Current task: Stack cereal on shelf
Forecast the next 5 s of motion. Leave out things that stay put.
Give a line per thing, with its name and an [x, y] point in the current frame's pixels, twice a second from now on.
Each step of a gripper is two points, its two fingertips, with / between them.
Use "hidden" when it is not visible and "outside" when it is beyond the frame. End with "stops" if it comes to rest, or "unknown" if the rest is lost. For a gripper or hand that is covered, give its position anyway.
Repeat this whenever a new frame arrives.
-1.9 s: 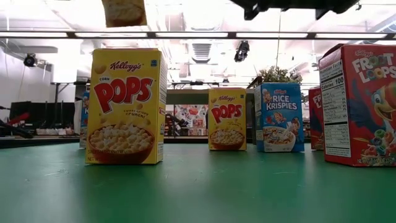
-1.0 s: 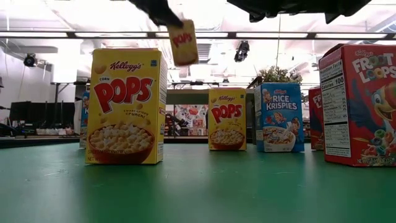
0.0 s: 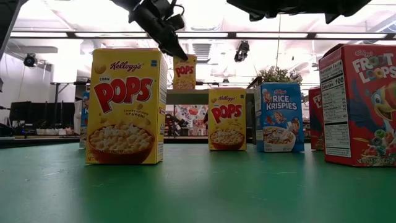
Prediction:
robot's left gripper: [184, 60]/[184, 59] [186, 65]/[186, 64] [185, 69]/[185, 67] [182, 52]/[182, 49] [183, 36]/[180, 28] [174, 35]/[171, 26] [158, 28]/[151, 14] [155, 41]/[149, 28] [156, 37]/[150, 24] stops
robot's right gripper: outside outside outside outside outside [227, 1]/[227, 1] [237, 33]/[237, 33] [278, 54]/[276, 59] [285, 83]/[274, 90] [280, 76]/[272, 81] [283, 92]/[275, 94]

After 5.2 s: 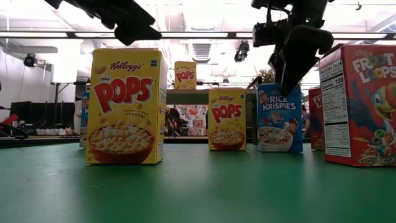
blue Rice Krispies box: [280, 118] [279, 116] [273, 97] [260, 46] [244, 57] [229, 68] [223, 73] [222, 77] stops
robot's left gripper: [158, 36]/[152, 23] [159, 36]/[152, 24] [152, 12]/[144, 0] outside outside outside outside outside outside outside [143, 1]/outside
robot's right gripper: [283, 96]/[275, 97] [279, 95]/[274, 97] [273, 78]/[270, 81] [255, 8]/[253, 15] [225, 22]/[224, 25] [225, 58]/[224, 59] [223, 66]/[222, 67] [221, 67]/[221, 68] [219, 66]/[218, 67] [216, 62]/[216, 64] [218, 27]/[218, 31]

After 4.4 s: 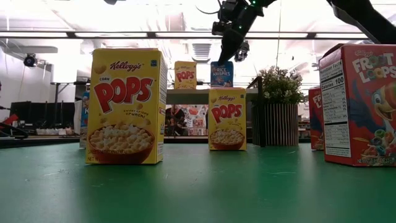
robot's left gripper: outside outside [141, 28]/[143, 19] [120, 44]/[115, 35] [107, 67]/[101, 65] [106, 73]/[99, 73] [109, 81]/[102, 86] [109, 92]/[103, 100] [114, 89]/[108, 94] [113, 91]/[108, 100] [115, 95]/[110, 100]
robot's right gripper: [217, 65]/[216, 66] [217, 35]/[217, 39] outside outside [225, 2]/[225, 2] [226, 10]/[226, 10] [227, 16]/[227, 16] stops

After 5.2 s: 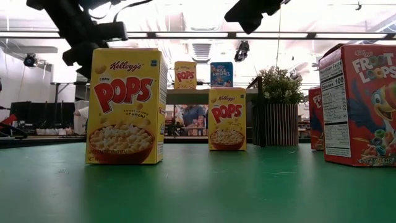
yellow Corn Pops box: [227, 119] [227, 119] [227, 119] [227, 119] [227, 117] [220, 80] [205, 69] [188, 65] [184, 68] [187, 71] [187, 72]
robot's left gripper: [119, 89]/[114, 93] [123, 83]/[118, 84] [134, 59]/[127, 54] [134, 57]/[128, 51] [135, 57]/[129, 51] [135, 53]/[128, 47] [137, 42]/[130, 35] [136, 35]/[129, 29] [136, 34]/[129, 28] [136, 34]/[130, 28] [138, 31]/[133, 24]
robot's right gripper: [227, 17]/[227, 17] [226, 36]/[226, 37] [228, 76]/[229, 77] [230, 90]/[231, 89] [230, 99]/[230, 98] [224, 66]/[225, 70] [201, 15]/[202, 19] [187, 47]/[188, 48] [185, 54]/[186, 56] [184, 53]/[185, 54] [206, 34]/[206, 36]

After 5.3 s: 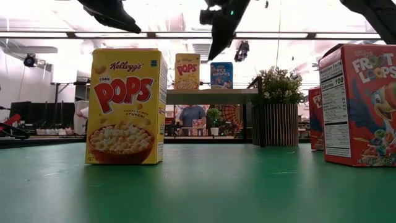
robot's left gripper: [138, 31]/[133, 24] [138, 31]/[133, 24] [138, 31]/[133, 24] [138, 31]/[133, 25] [138, 33]/[133, 23] [121, 4]/outside outside outside outside outside outside
robot's right gripper: [209, 60]/[209, 60] [204, 70]/[204, 70] [199, 68]/[199, 68] [197, 66]/[197, 66] [204, 51]/[204, 51] [182, 15]/[182, 15] outside outside/[159, 15] [149, 30]/[161, 51] [144, 69]/[155, 82] [140, 68]/[148, 76]

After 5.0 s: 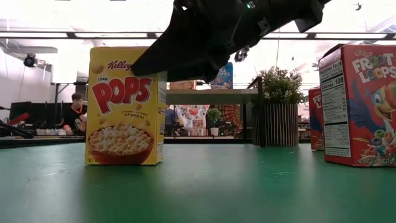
yellow Corn Pops box: [126, 106] [143, 79] [175, 31] [182, 46] [178, 64] [178, 66] [179, 67] stops
robot's left gripper: outside outside outside [144, 14]/[135, 7] [150, 34]/[148, 33] [150, 36]/[148, 36] [150, 41]/[150, 42] [155, 53]/[155, 55] [158, 65]/[158, 65] [163, 72]/[163, 72] [164, 73]/[164, 73]
robot's right gripper: [140, 68]/[148, 76] [148, 38]/[153, 49] [186, 4]/[188, 14] [187, 28]/[189, 32] [180, 50]/[181, 53] [181, 54]/[182, 56] [183, 50]/[185, 53] [191, 31]/[193, 35] [191, 40]/[191, 41] [195, 54]/[195, 54] [193, 58]/[193, 58]

